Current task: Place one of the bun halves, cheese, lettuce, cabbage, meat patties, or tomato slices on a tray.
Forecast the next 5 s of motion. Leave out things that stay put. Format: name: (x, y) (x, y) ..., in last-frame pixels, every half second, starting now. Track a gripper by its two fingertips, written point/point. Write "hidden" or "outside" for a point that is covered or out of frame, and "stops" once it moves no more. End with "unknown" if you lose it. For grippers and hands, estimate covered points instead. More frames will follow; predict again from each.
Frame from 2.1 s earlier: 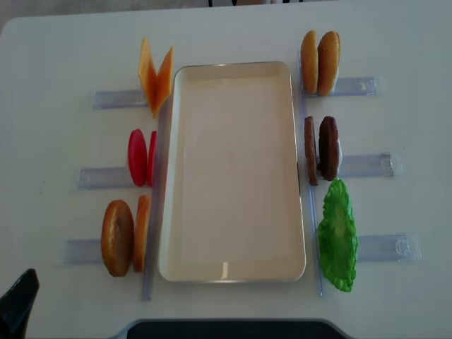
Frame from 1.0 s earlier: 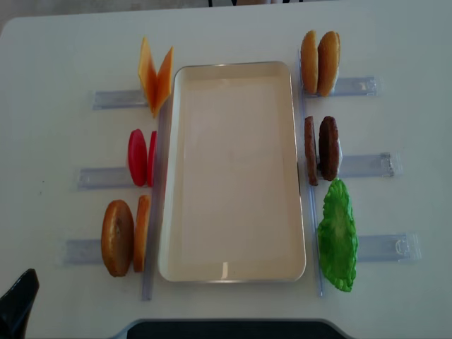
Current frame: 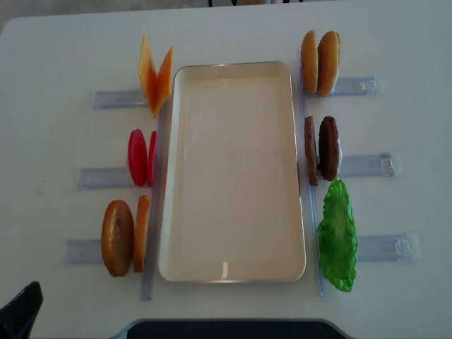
black robot gripper: (41, 295)/(37, 283) (31, 276)/(28, 264) (24, 258)/(23, 248) (29, 249)/(26, 243) (34, 239)/(30, 239) (48, 237)/(43, 238) (82, 245)/(72, 248) (113, 250)/(84, 258) (138, 231)/(88, 243) (156, 223)/(107, 229) (163, 226)/(114, 230)

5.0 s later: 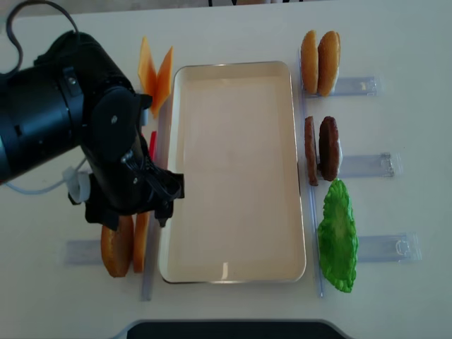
flat toasted bun half: (142, 234) (142, 234) (142, 234) (142, 234) (142, 234) (138, 231) (134, 221) (134, 204) (164, 198) (195, 193) (220, 189)
black robot gripper: (162, 226)/(114, 230) (170, 231)/(123, 233) (170, 233)/(124, 235) (166, 235)/(125, 236) (157, 238)/(127, 238) (145, 235)/(130, 234) (139, 225)/(125, 224) (136, 206)/(126, 207) (162, 201)/(153, 203) (188, 195)/(181, 199) (210, 191)/(205, 196)

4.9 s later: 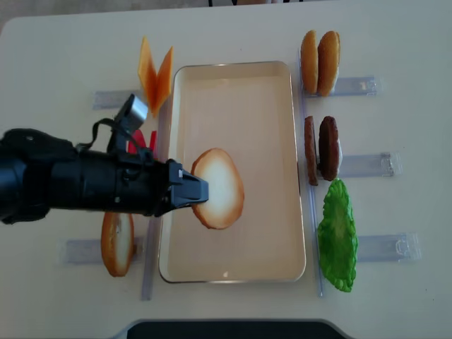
flat toasted bun half: (218, 189) (228, 191) (235, 198) (235, 203) (234, 202) (231, 193) (228, 200) (227, 200) (225, 201) (224, 203) (222, 206)
black robot gripper: (208, 191)/(202, 196) (218, 192)/(213, 198) (226, 198)/(220, 205) (226, 203)/(220, 209) (225, 202)/(219, 208) (222, 194)/(216, 200) (219, 200)/(213, 206) (220, 199)/(212, 208) (222, 196)/(208, 210) (222, 192)/(203, 211) (218, 190)/(198, 208)

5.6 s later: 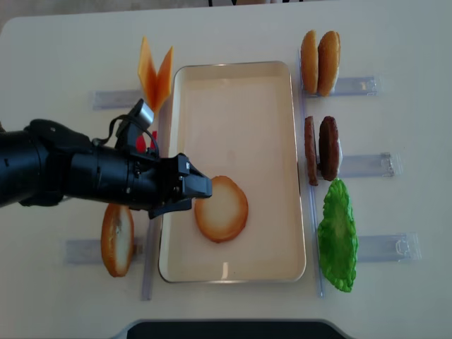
black robot gripper: (211, 187)/(191, 203) (193, 179)/(170, 192) (162, 173)/(133, 180) (135, 174)/(103, 179) (106, 174)/(73, 180) (65, 174)/(31, 182) (43, 170)/(13, 177) (13, 162)/(0, 169) outside outside (15, 302)/(9, 290)

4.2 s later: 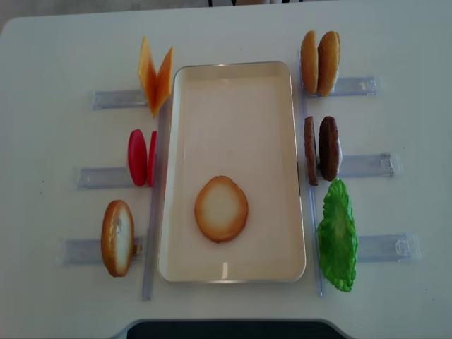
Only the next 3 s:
black robot gripper: outside outside (23, 295)/(18, 283) (34, 284)/(29, 272) stops

